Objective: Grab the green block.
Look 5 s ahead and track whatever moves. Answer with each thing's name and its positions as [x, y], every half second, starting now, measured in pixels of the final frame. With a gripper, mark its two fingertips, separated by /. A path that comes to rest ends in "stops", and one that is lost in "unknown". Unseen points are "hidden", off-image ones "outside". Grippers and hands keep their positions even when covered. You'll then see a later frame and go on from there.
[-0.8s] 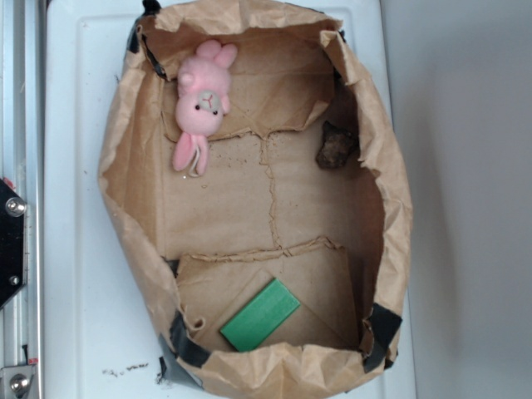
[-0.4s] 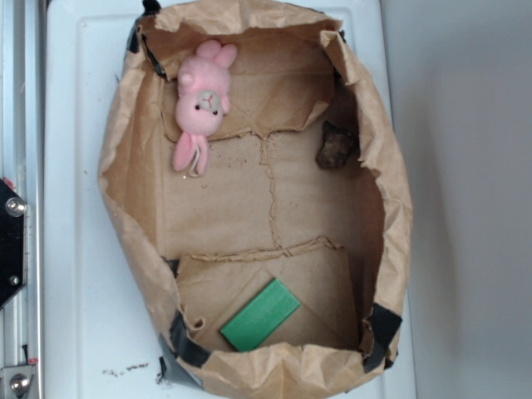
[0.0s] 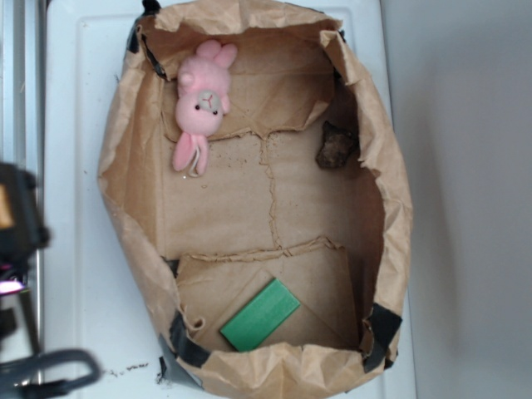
black robot gripper: outside outside [163, 173]/[247, 314] [182, 176]/[256, 284] [196, 234]/[259, 320] [212, 285]/[268, 353] [207, 289]/[262, 355] [196, 284]/[250, 351] [190, 276]/[246, 347] [186, 263]/[247, 341] [218, 264]/[277, 337]

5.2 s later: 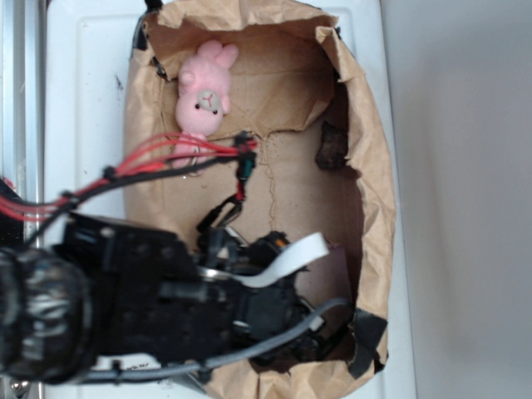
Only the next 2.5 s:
black robot gripper: [234, 266]/[293, 336] [243, 281]/[291, 339] [256, 293]/[281, 323] [223, 255]/[251, 288] [190, 218]/[222, 254] [164, 188]/[198, 226]

